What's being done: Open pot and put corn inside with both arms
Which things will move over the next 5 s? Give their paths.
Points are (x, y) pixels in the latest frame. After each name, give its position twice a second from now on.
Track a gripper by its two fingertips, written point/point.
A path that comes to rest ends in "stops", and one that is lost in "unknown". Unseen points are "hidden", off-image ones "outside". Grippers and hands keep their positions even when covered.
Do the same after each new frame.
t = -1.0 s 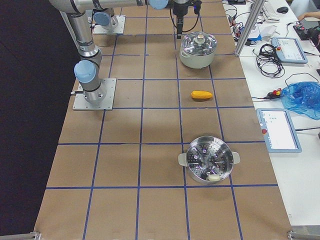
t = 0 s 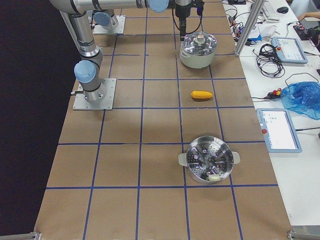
yellow corn cob: (202, 95) (202, 95) (202, 95) (202, 95) (204, 90) (205, 85) (205, 77) (203, 68) (200, 58) (198, 48) (197, 51)
glass pot lid: (199, 43) (199, 43) (199, 43) (199, 43) (199, 43) (199, 42) (198, 29) (197, 24) (196, 23) stops
right gripper: (182, 41)/(182, 37) (204, 67)/(203, 63) (205, 84)/(204, 79) (204, 99)/(203, 94) (205, 94)/(205, 89) (206, 89)/(206, 84) (206, 81)/(205, 76) (204, 72)/(203, 67) (201, 61)/(201, 57) (199, 51)/(199, 47) (198, 54)/(198, 50)
left gripper: outside outside outside (202, 35)/(202, 31) (201, 37)/(201, 34) (201, 38)/(200, 35) (200, 25)/(200, 22) (199, 20)/(198, 17) (197, 20)/(197, 17) stops

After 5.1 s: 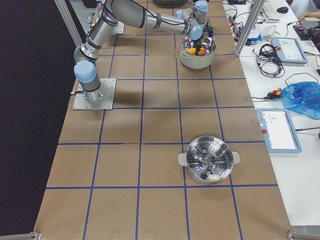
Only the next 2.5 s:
right gripper: (198, 55)/(198, 50) (197, 44)/(197, 41) (188, 39)/(187, 35) (176, 36)/(176, 33) (175, 35)/(175, 32) (174, 34)/(174, 31)

